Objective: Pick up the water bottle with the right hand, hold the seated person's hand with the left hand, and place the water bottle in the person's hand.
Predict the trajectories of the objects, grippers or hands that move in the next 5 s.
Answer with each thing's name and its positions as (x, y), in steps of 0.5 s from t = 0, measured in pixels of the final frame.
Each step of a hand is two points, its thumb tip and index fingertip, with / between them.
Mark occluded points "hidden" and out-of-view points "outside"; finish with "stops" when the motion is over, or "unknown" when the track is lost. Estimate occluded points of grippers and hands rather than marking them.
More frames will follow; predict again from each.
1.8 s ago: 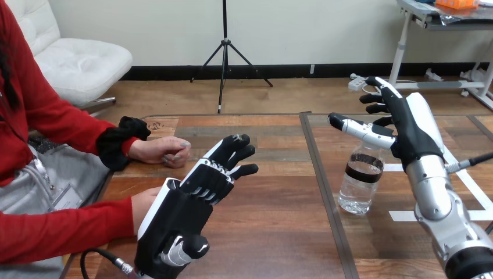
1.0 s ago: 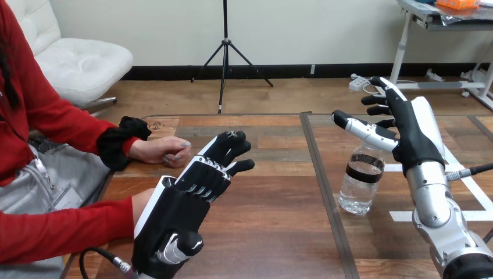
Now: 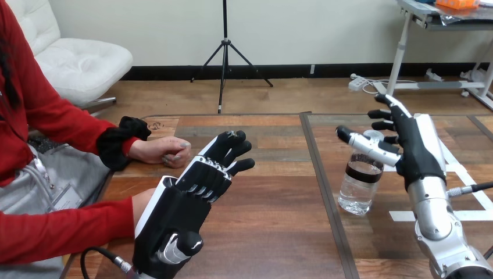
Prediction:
left robot hand: (196, 243)/(238, 135) (194, 241)/(236, 134) (193, 240)/(236, 133) (193, 240)/(236, 132) (193, 240)/(237, 131) (192, 240)/(237, 130) (191, 239)/(237, 129) (190, 239)/(236, 129) (189, 239)/(235, 129) stops
right robot hand: (338, 130)/(376, 97) (332, 143)/(371, 109) (327, 155)/(364, 121) (321, 166)/(360, 131) (321, 175)/(367, 142) (321, 181)/(372, 150) (322, 182)/(374, 152) (322, 182)/(375, 153) (325, 187)/(371, 157) (328, 187)/(357, 165) (331, 185)/(351, 168)
human hand (with ring) on the left: (183, 190)/(183, 203) (183, 190)/(183, 203) (183, 190)/(183, 203) (183, 190)/(183, 203) (140, 129)/(156, 152) (69, 68)/(86, 76) (25, 42)/(38, 44) (20, 47)/(33, 50) (8, 27)/(17, 24) (10, 30)/(18, 29) (7, 23)/(14, 23)
human hand (with black scrunchie) on the right: (190, 144)/(180, 157) (190, 144)/(180, 157) (160, 104)/(174, 125) (17, 15)/(14, 5) (50, 46)/(63, 54) (139, 108)/(144, 123) (195, 145)/(190, 159) (197, 150)/(193, 162) stops

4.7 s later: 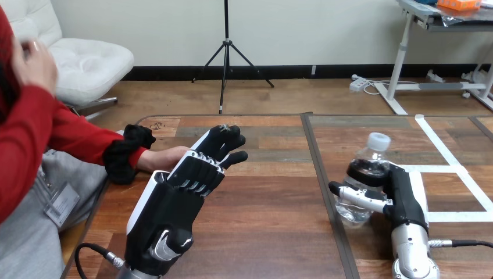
clear water bottle with black band: (365, 180) (368, 180) (367, 181) (361, 183) (348, 182) (335, 178) (325, 171) (319, 165) stops
left robot hand: (186, 239)/(233, 129) (186, 239)/(232, 128) (188, 239)/(232, 128) (191, 238)/(232, 129) (200, 242)/(233, 128) (218, 254)/(236, 126) (227, 265)/(234, 125) (214, 257)/(211, 117) (191, 237)/(180, 111) (180, 234)/(169, 119) (170, 233)/(161, 129)
right robot hand: (330, 186)/(349, 169) (332, 185)/(353, 167) (330, 187)/(351, 169) (324, 191)/(344, 171) (311, 194)/(331, 172) (299, 195)/(317, 170) (290, 191)/(306, 166) (284, 187)/(300, 161) stops
human hand (with ring) on the left: (15, 40)/(25, 42) (2, 12)/(8, 10) (43, 73)/(58, 67) (143, 134)/(157, 144) (177, 187)/(182, 199) (184, 192)/(185, 205) (187, 191)/(187, 204) (191, 191)/(187, 203) (193, 192)/(189, 203) (195, 194)/(190, 204) (198, 195)/(192, 205)
human hand (with black scrunchie) on the right: (196, 150)/(192, 163) (195, 150)/(191, 163) (195, 148)/(190, 159) (195, 134)/(188, 146) (196, 133)/(187, 145) (197, 136)/(186, 148) (196, 136)/(185, 149) (194, 137)/(185, 151) (192, 143)/(183, 161) (154, 173)/(160, 179) (128, 195)/(144, 194)

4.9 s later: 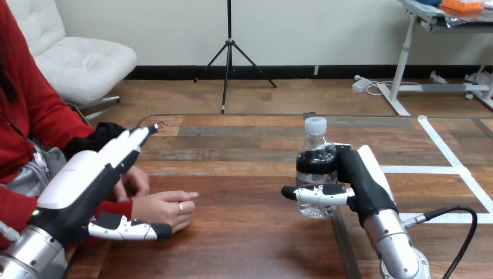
clear water bottle with black band: (317, 169) (322, 162) (327, 155) (329, 151) (331, 149) (333, 146) (336, 142) (339, 136) (342, 130) stops
left robot hand: (171, 231)/(160, 126) (165, 238)/(162, 141) (158, 245)/(164, 157) (150, 244)/(159, 160) (140, 242)/(152, 160) (131, 239)/(145, 160) (123, 240)/(141, 164) (118, 243)/(139, 173) (116, 244)/(136, 185) (116, 243)/(132, 191) (118, 243)/(134, 193)
right robot hand: (282, 191)/(297, 164) (287, 184)/(303, 158) (292, 177)/(308, 152) (293, 174)/(310, 148) (294, 172)/(310, 146) (295, 170)/(311, 143) (297, 166)/(314, 139) (300, 161)/(317, 134) (301, 156)/(319, 129) stops
human hand (with ring) on the left: (197, 195)/(192, 205) (200, 197)/(194, 207) (204, 200)/(196, 209) (205, 202)/(197, 211) (207, 203)/(198, 212) stops
human hand (with black scrunchie) on the right: (123, 197)/(141, 194) (145, 188)/(156, 191) (167, 179)/(172, 187) (180, 165)/(179, 176) (191, 151)/(184, 162) (202, 136)/(190, 148) stops

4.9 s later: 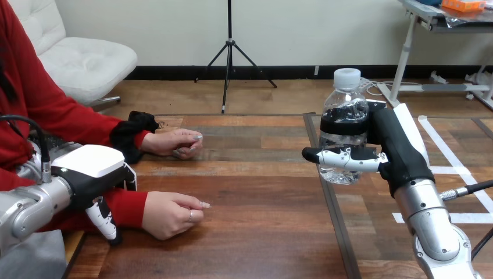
clear water bottle with black band: (344, 128) (345, 128) (346, 127) (346, 127) (345, 128) (345, 131) (343, 136) (336, 140) (327, 143) (324, 143) (313, 146)
left robot hand: (118, 243)/(134, 193) (119, 243)/(134, 193) (123, 239)/(134, 191) (132, 236)/(138, 190) (144, 234)/(146, 191) (148, 237)/(148, 193) (149, 240)/(148, 197) (149, 244)/(149, 199) (148, 246)/(149, 201) stops
right robot hand: (303, 153)/(321, 126) (303, 153)/(322, 126) (304, 152)/(322, 125) (304, 152)/(323, 125) (304, 153)/(323, 126) (305, 156)/(323, 129) (303, 160)/(320, 134) (296, 164)/(314, 137) (289, 167)/(306, 140) (287, 168)/(303, 141) (276, 171)/(292, 144)
human hand (with ring) on the left: (210, 205)/(200, 213) (210, 206)/(201, 213) (211, 205)/(202, 212) (211, 205)/(202, 212) (213, 206)/(203, 213) (214, 207)/(205, 214) (214, 204)/(206, 213) (213, 201)/(213, 214) (213, 199)/(222, 219) (212, 197)/(229, 231) (212, 197)/(226, 229)

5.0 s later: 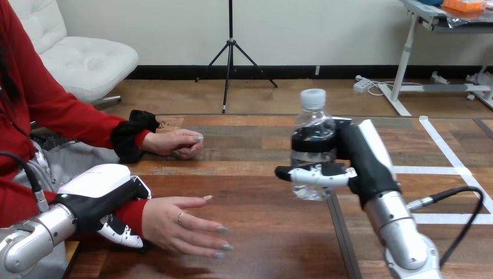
clear water bottle with black band: (313, 146) (292, 150) (275, 151) (260, 157) (261, 162) (264, 164) (268, 162) (269, 161) (271, 160) stops
left robot hand: (146, 247)/(149, 202) (149, 247)/(151, 203) (156, 244)/(155, 198) (163, 238)/(159, 192) (168, 235)/(164, 189) (176, 235)/(171, 186) (184, 235)/(177, 183) (186, 234)/(179, 182) stops
right robot hand: (276, 171)/(292, 144) (255, 176)/(271, 147) (238, 179)/(254, 150) (224, 185)/(239, 156) (225, 189)/(240, 161) (229, 190)/(243, 162) (232, 189)/(247, 160) (234, 187)/(249, 159) (236, 186)/(250, 158) stops
human hand (with ring) on the left: (212, 197)/(226, 229) (213, 207)/(229, 228) (216, 197)/(232, 225) (218, 181)/(234, 219) (222, 173)/(237, 211) (221, 167)/(235, 201) (216, 160)/(230, 187) (217, 161)/(232, 185) (218, 162)/(233, 183) stops

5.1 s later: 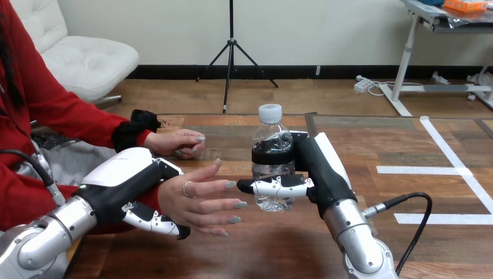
clear water bottle with black band: (273, 160) (272, 160) (269, 160) (261, 163) (252, 168) (247, 172) (243, 175) (244, 176) (245, 176) (249, 178) (252, 179)
left robot hand: (189, 233)/(183, 181) (191, 231)/(185, 179) (195, 228)/(189, 177) (202, 224)/(196, 173) (210, 219)/(203, 169) (216, 216)/(210, 165) (223, 213)/(216, 162) (224, 213)/(218, 161) (225, 215)/(218, 162) stops
right robot hand: (238, 185)/(253, 156) (236, 184)/(252, 156) (233, 185)/(248, 157) (227, 189)/(241, 160) (219, 194)/(233, 165) (215, 199)/(227, 169) (212, 202)/(224, 171) (212, 204)/(224, 172) (213, 206)/(226, 173) (216, 208)/(229, 174) (218, 210)/(232, 174)
human hand (with ring) on the left: (220, 160)/(236, 183) (223, 159)/(239, 182) (226, 157)/(243, 178) (231, 153)/(251, 172) (234, 147)/(262, 163) (239, 143)/(268, 156) (246, 141)/(271, 151) (248, 142)/(271, 151) (249, 143)/(270, 152) (244, 139)/(273, 149) (239, 135)/(276, 146)

